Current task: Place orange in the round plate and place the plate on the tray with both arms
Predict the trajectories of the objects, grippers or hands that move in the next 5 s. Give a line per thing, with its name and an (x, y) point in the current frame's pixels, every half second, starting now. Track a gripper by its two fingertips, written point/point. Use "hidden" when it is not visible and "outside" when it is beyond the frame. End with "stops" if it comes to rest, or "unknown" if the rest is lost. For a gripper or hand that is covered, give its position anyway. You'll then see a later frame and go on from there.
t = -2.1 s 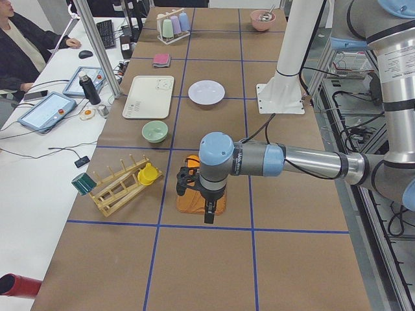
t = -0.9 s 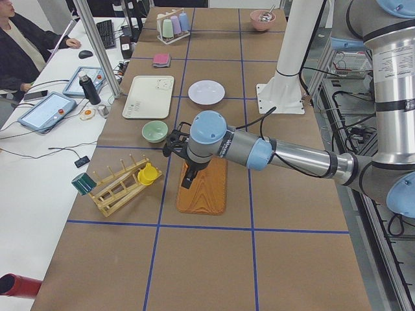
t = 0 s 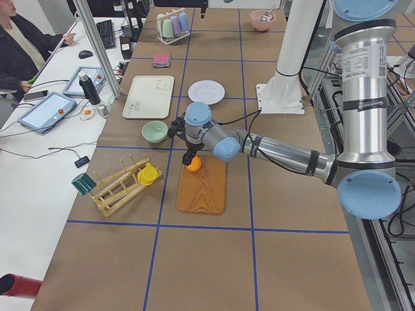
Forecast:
orange: (194, 164) (194, 164) (194, 164) (192, 147) (191, 130) (193, 116) (199, 105) (206, 95) (209, 91) stops
robot's left gripper: (189, 164)/(199, 148) (183, 166)/(193, 152) (185, 168)/(194, 154) (187, 170)/(195, 157) (187, 151)/(193, 140) (188, 113)/(191, 102) (201, 93)/(202, 84) (205, 95)/(206, 87) (206, 95)/(207, 85) (192, 99)/(196, 89) (172, 125)/(181, 113)
robot's right gripper: (202, 20)/(202, 15) (203, 21)/(202, 16) (202, 21)/(202, 16) (202, 21)/(202, 16) (202, 21)/(202, 16) (197, 22)/(200, 19) (196, 25)/(200, 25) (195, 33)/(201, 34) (199, 41)/(205, 43) (203, 48)/(210, 53) (211, 59)/(217, 64)

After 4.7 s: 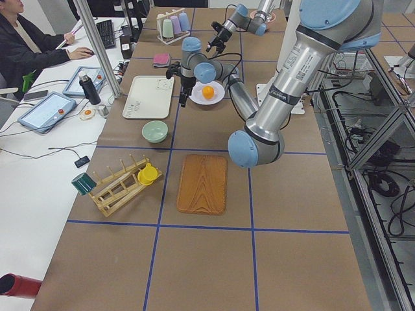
orange: (208, 92) (209, 92) (209, 92) (209, 92) (209, 92) (203, 92) (196, 93) (188, 90) (176, 82) (168, 84) (161, 88)
white round plate: (206, 93) (206, 93) (206, 93) (206, 93) (206, 93) (204, 92) (202, 92) (196, 88) (184, 80) (173, 81) (162, 86)
robot's left gripper: (184, 107)/(190, 96) (163, 144)/(175, 131) (151, 209)/(165, 190) (152, 223)/(167, 201) (153, 224)/(167, 202) (153, 224)/(168, 202) (153, 223)/(167, 201) (153, 222)/(168, 200) (153, 221)/(167, 199) (154, 219)/(168, 198) (156, 218)/(170, 197)
robot's right gripper: (206, 53)/(213, 58) (212, 62)/(219, 68) (211, 68)/(219, 73) (209, 76)/(217, 81) (208, 81)/(216, 86) (208, 84)/(214, 88) (210, 86)/(212, 88) (205, 79)/(206, 79) (195, 70)/(195, 71) (167, 73)/(168, 73) (156, 80)/(157, 81)

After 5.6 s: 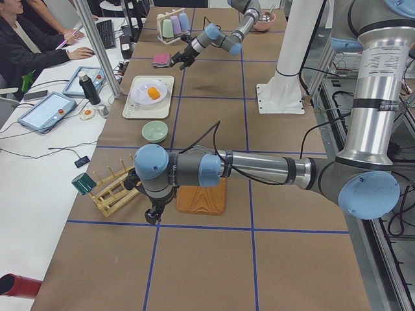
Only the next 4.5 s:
robot's left gripper: (159, 219)/(173, 198) (168, 226)/(180, 204) (172, 230)/(185, 208) (179, 232)/(191, 209) (188, 234)/(199, 211) (189, 232)/(201, 209) (189, 231)/(201, 209) (194, 234)/(205, 212) (197, 236)/(207, 213) (197, 236)/(207, 214)
robot's right gripper: (171, 68)/(179, 71) (175, 48)/(182, 43) (181, 24)/(183, 17) (198, 8)/(198, 2) (210, 4)/outside stops

